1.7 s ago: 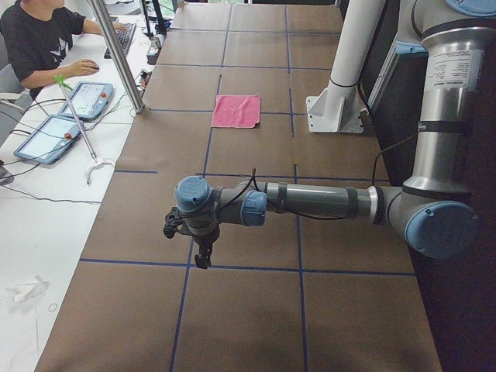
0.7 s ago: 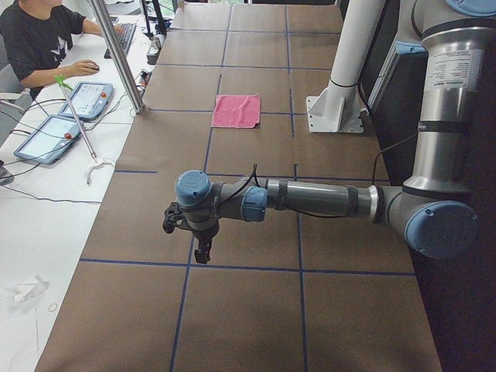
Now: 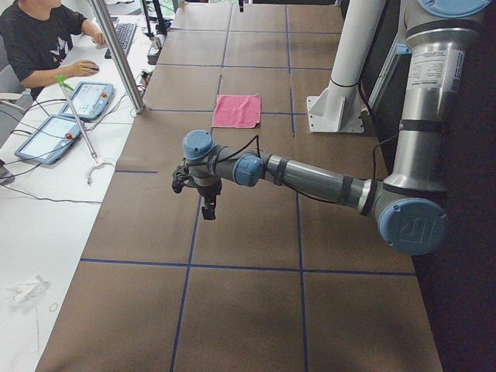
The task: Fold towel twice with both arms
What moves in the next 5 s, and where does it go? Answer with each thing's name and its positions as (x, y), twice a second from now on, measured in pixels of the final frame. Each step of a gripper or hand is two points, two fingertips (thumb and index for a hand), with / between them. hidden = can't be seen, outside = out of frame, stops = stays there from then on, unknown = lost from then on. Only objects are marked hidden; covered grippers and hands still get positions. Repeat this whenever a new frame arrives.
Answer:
robot's left gripper: (212, 219)/(217, 197) (226, 162)/(226, 144) (248, 130)/(244, 116) (264, 116)/(255, 104) (263, 115)/(252, 105) (259, 121)/(248, 112) (259, 129)/(248, 120) (261, 130)/(250, 121) (261, 129)/(251, 119) (260, 129)/(252, 121) (258, 128)/(254, 123)
robot's right gripper: (241, 12)/(241, 5) (238, 28)/(240, 21) (241, 56)/(246, 48) (254, 76)/(260, 67) (255, 85)/(262, 76) (249, 88)/(257, 79) stops

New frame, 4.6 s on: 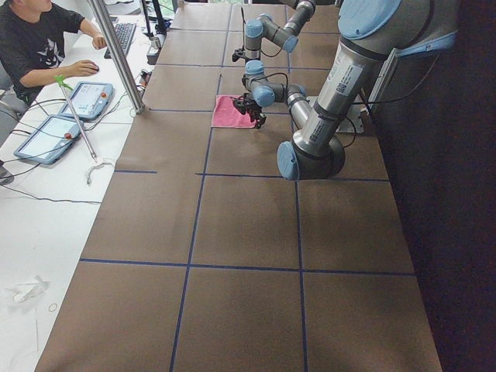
robot's left gripper: (259, 129)/(253, 122) (258, 128)/(254, 124) (256, 125)/(256, 125) (256, 124)/(256, 124) (255, 125)/(255, 125) (255, 125)/(255, 125) (255, 125)/(255, 125) (255, 125)/(255, 125) (255, 124)/(255, 124) (256, 121)/(255, 121) (261, 114)/(261, 114)
robot's right gripper: (248, 90)/(255, 82) (248, 90)/(255, 82) (248, 90)/(255, 82) (251, 93)/(258, 84) (254, 97)/(261, 88) (253, 98)/(261, 90) (254, 98)/(258, 94) (255, 97)/(257, 96) (255, 96)/(255, 96) (254, 95)/(254, 95) (256, 91)/(256, 91)

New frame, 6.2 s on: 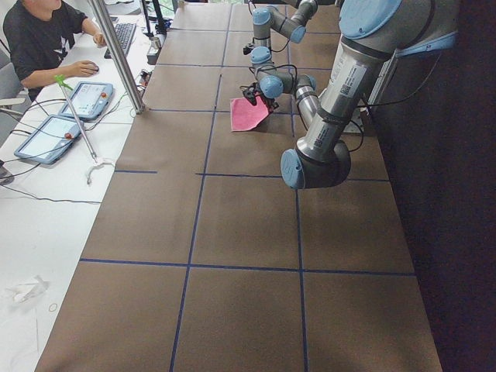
hand on the left: (91, 64)/(99, 67) (91, 64)/(99, 67) (91, 64)/(99, 67) (91, 64)/(99, 67) (91, 64)/(99, 67) (91, 64)/(99, 68) (90, 64)/(98, 67) (86, 61)/(94, 62) (74, 67)/(80, 68) (50, 83)/(53, 86) (44, 86)/(47, 89)
hand on the right: (98, 43)/(105, 44) (84, 28)/(87, 28) (70, 13)/(70, 12) (60, 2)/(57, 0) (61, 2)/(57, 0) (62, 4)/(59, 1) (64, 11)/(64, 7) (64, 22)/(61, 23) (64, 28)/(60, 32) outside outside
robot's left gripper: (271, 113)/(271, 113) (265, 111)/(265, 111) (262, 112)/(261, 111) (258, 114)/(258, 114) (254, 116)/(254, 116) (250, 118)/(250, 117) (244, 121)/(244, 121) (242, 122)/(241, 122) (240, 122)/(240, 122) (237, 124)/(230, 118) (232, 123)/(221, 111)
robot's right gripper: (265, 84)/(265, 84) (263, 84)/(263, 84) (259, 86)/(259, 86) (251, 91)/(251, 91) (248, 90)/(248, 90) (247, 91)/(247, 91) (244, 93)/(244, 93) (240, 94)/(240, 94) (238, 94)/(238, 94) (231, 93)/(237, 90) (218, 80)/(229, 75)

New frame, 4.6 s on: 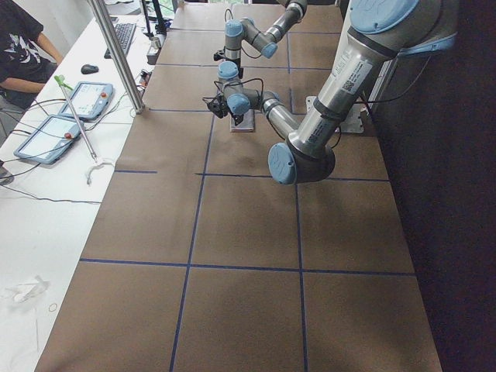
robot's left gripper: (236, 125)/(227, 117) (231, 123)/(222, 109) (234, 124)/(228, 108) (245, 126)/(240, 112) (248, 131)/(242, 117) (251, 134)/(246, 120) (252, 133)/(247, 120) (251, 132)/(248, 123) (251, 131)/(248, 124) (251, 129)/(249, 125) (250, 126)/(250, 126)
robot's right gripper: (228, 92)/(236, 87) (218, 76)/(228, 71) (220, 62)/(227, 56) (221, 44)/(224, 36) (220, 28)/(220, 20) (223, 20)/(222, 12) stops

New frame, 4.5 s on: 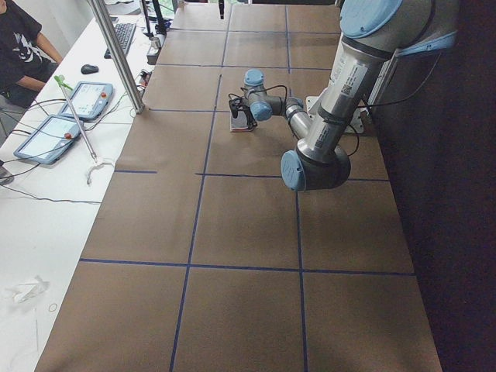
pink and grey towel: (243, 114) (242, 113) (242, 113) (242, 111) (242, 109) (241, 106) stops
robot's left gripper: (251, 129)/(249, 125) (250, 126)/(250, 126) (250, 124)/(249, 124) (247, 113)/(247, 113) (246, 103)/(246, 103) (245, 95)/(245, 95) (247, 95)/(247, 94) (247, 94)/(248, 94) (243, 91)/(251, 86) (244, 84)/(254, 76) (236, 79)/(247, 70)

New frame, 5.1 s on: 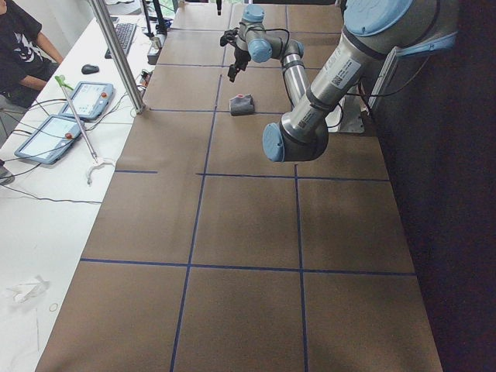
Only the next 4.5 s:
robot's left gripper: (232, 82)/(242, 72) (212, 111)/(221, 95) (191, 158)/(202, 139) (173, 221)/(185, 197) (173, 254)/(185, 228) (180, 268)/(190, 241) (203, 296)/(211, 266) (209, 292)/(209, 262) (206, 282)/(206, 253) (204, 273)/(206, 246)
robot's right gripper: (219, 15)/(218, 8) (217, 15)/(217, 8) (217, 15)/(217, 8) (218, 13)/(218, 6) (223, 3)/outside outside stops

